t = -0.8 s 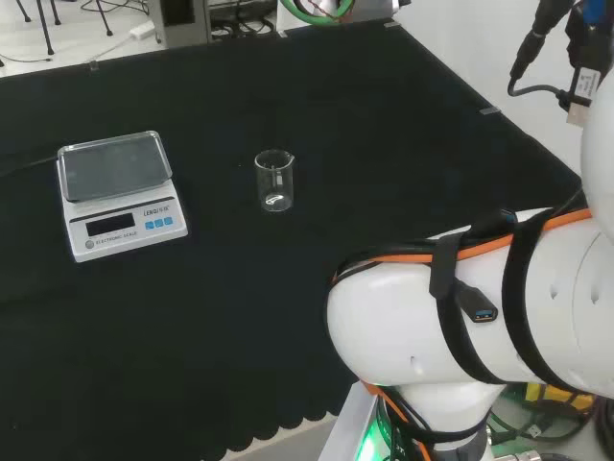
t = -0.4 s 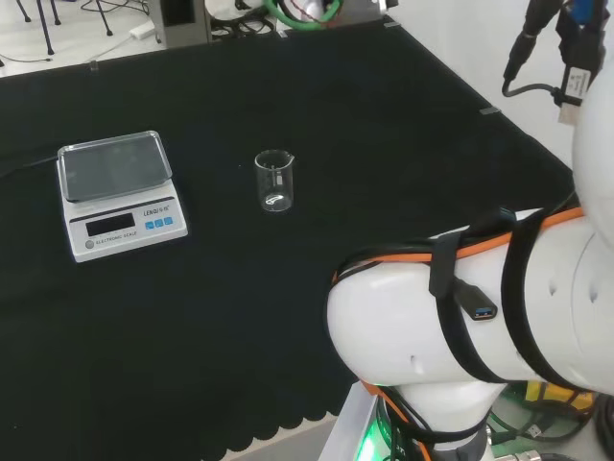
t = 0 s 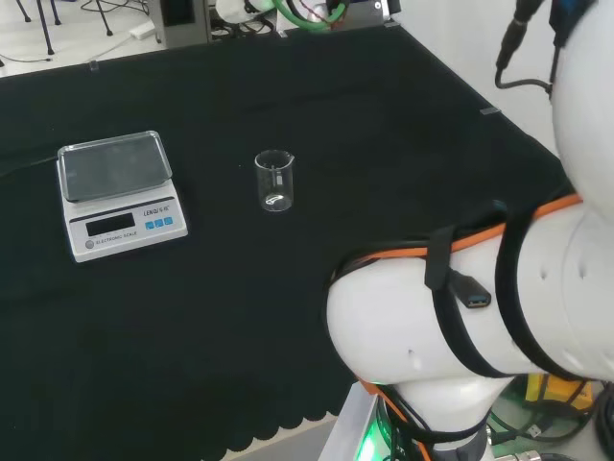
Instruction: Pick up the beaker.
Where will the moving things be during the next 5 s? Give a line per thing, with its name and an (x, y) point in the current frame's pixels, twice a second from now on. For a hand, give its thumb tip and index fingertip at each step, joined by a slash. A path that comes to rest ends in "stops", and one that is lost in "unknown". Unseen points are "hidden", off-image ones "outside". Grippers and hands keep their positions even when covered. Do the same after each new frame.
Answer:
clear glass beaker: (274, 181) (274, 181) (274, 181) (274, 181) (274, 181) (274, 181) (274, 181) (274, 181) (273, 177) (262, 155) (249, 130)
robot hand: (224, 12)/(299, 0) (243, 42)/(313, 16) (253, 98)/(308, 58) (249, 127)/(300, 88) (239, 157)/(285, 119) (228, 180)/(269, 142) (239, 193)/(274, 154) (254, 198)/(283, 164) (253, 192)/(281, 164) (239, 169)/(270, 143) (224, 143)/(257, 117)

